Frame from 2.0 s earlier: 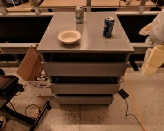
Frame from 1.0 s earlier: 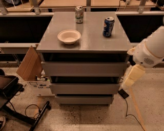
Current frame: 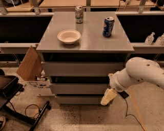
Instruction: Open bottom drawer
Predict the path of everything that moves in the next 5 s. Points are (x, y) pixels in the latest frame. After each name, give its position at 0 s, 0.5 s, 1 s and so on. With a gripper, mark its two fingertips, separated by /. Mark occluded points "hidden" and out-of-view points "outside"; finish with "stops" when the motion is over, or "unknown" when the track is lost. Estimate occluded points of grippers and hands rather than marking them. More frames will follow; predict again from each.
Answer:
robot gripper: (103, 105)/(101, 102) (102, 108)/(101, 105) (99, 117)/(98, 114) (98, 123)/(96, 120) (95, 124)/(94, 121) (93, 124)/(92, 121) (91, 123)/(91, 120) (92, 121)/(92, 118) (92, 116)/(91, 114) (91, 111)/(90, 109) (91, 106)/(90, 104)

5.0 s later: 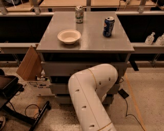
gray drawer: (84, 99) (84, 99) (84, 99) (84, 99) (84, 99) (85, 100) (84, 102) stops
robot gripper: (91, 106)/(90, 104) (90, 103)/(90, 101) (90, 101)/(89, 99) (89, 99)/(88, 97) (88, 98)/(88, 96) (89, 99)/(88, 97) (89, 101)/(88, 99) (89, 101)/(88, 100) (89, 102)/(88, 100) stops

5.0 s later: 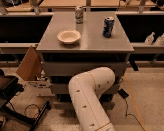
gray drawer: (84, 103) (84, 103) (84, 104) (84, 104) (84, 104) (84, 104) (84, 104) (84, 107) (84, 109) (85, 110) (85, 110)
robot gripper: (89, 103)/(88, 101) (89, 103)/(88, 102) (89, 105)/(89, 103) (89, 105)/(89, 103) (89, 105)/(89, 103) (90, 105)/(89, 103) (90, 105)/(90, 104) (89, 108)/(89, 106) (88, 111)/(87, 109) (88, 115)/(87, 113) (91, 120)/(90, 118)

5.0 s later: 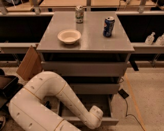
gray drawer: (85, 110) (85, 110) (85, 110) (85, 110) (85, 111) (85, 111) (85, 113) (85, 113) (85, 113) (85, 115) (85, 115)
robot gripper: (91, 120)/(90, 118) (100, 122)/(99, 120) (104, 122)/(103, 119) (106, 121)/(105, 119) (105, 122)/(104, 121) (105, 124)/(103, 122) (105, 127)/(103, 125) stops

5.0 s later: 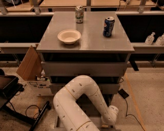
robot gripper: (104, 127)/(102, 125) (105, 127)/(103, 126) outside outside outside outside outside outside outside outside (119, 123)/(116, 120)

